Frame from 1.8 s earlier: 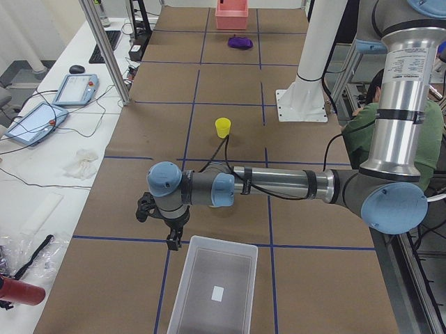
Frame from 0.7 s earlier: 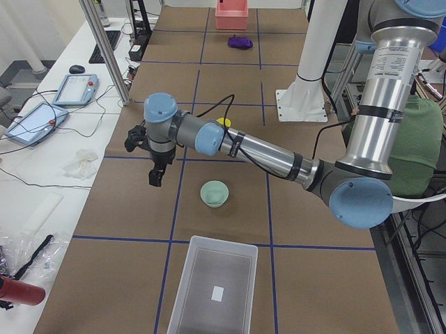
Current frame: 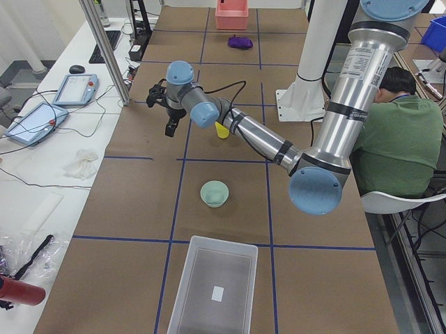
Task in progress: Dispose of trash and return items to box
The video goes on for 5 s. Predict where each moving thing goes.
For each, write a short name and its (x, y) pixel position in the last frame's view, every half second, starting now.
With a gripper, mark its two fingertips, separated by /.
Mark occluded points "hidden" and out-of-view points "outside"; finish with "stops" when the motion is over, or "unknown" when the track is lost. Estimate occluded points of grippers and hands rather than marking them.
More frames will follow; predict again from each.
yellow cup: (223, 128) (223, 128) (223, 128) (223, 128) (223, 128) (223, 128) (215, 133) (199, 143) (183, 154) (170, 212) hidden
robot's left gripper: (171, 137)/(179, 120) (197, 126)/(200, 111) (213, 132)/(215, 117) (220, 136)/(222, 123) (221, 139)/(222, 127) (222, 135)/(222, 132) (222, 128)/(222, 127) (201, 123)/(202, 123) (179, 157)/(179, 157) (163, 228)/(163, 227) (194, 265)/(195, 264)

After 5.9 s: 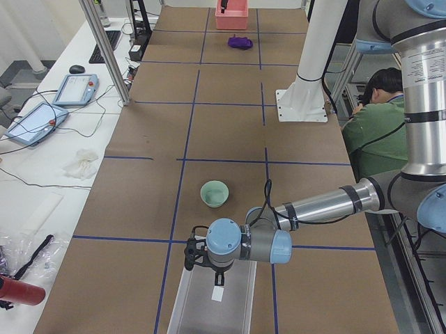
robot's left gripper: (219, 270)/(219, 270) (222, 266)/(222, 265) (222, 269)/(222, 266) (216, 271)/(221, 251) (216, 254)/(224, 230) (202, 221)/(211, 199) (190, 203)/(198, 182) (191, 197)/(199, 177) (189, 202)/(197, 182) (191, 205)/(199, 184) (197, 206)/(203, 187)
robot's right gripper: (223, 14)/(225, 11) (223, 15)/(226, 11) (223, 15)/(226, 11) (224, 16)/(226, 12) (225, 20)/(227, 16) (226, 29)/(227, 23) (234, 39)/(236, 33) (241, 46)/(242, 38) (243, 45)/(244, 40) (242, 42)/(242, 42) (237, 35)/(237, 34)

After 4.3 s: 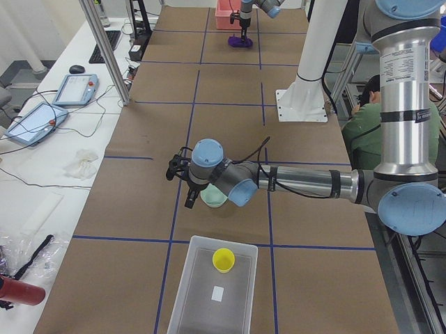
pale green bowl: (214, 193) (214, 193) hidden hidden hidden hidden (229, 173) hidden hidden hidden hidden
purple cloth: (240, 42) (235, 40) (231, 33) (227, 22) (226, 17) (225, 12) (225, 7) (226, 5) (227, 5) (230, 11) (231, 13)
robot's left gripper: (190, 203)/(198, 183) (193, 205)/(200, 185) (201, 213)/(207, 193) (209, 216)/(214, 199) (214, 207)/(215, 204) (227, 196)/(227, 195) (229, 188)/(229, 187) (223, 195)/(224, 195) (212, 215)/(212, 214) (194, 246)/(194, 245) (197, 292)/(197, 291)
robot's right gripper: (243, 44)/(244, 42) (239, 39)/(239, 38) (236, 31)/(236, 31) (232, 19)/(232, 18) (230, 13)/(230, 12) (230, 8)/(230, 8) (229, 1)/(229, 1) outside outside outside outside

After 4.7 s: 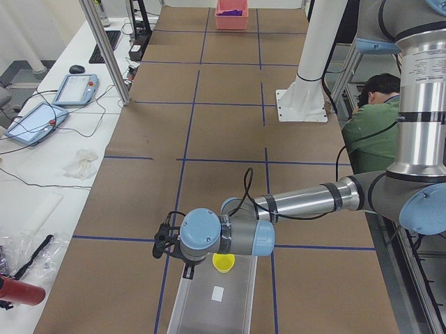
pale green bowl: hidden hidden (214, 296) (218, 306) (223, 316) (225, 319) stops
robot's left gripper: (191, 261)/(191, 260) (203, 303)/(203, 302) (218, 325)/(218, 324) outside/(207, 310) (173, 273)/(180, 242) (172, 244)/(182, 218) (183, 244)/(189, 219) (190, 246)/(195, 221) (194, 249)/(199, 223) stops
robot's right gripper: outside outside outside outside (230, 1)/outside (231, 1)/outside (231, 3)/outside (223, 3)/outside (218, 4)/(220, 1) stops

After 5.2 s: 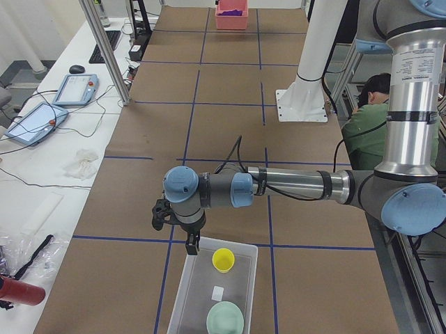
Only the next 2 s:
robot's left gripper: (196, 249)/(200, 223) (205, 254)/(208, 228) (207, 254)/(209, 228) (206, 254)/(209, 228) (196, 249)/(201, 223)

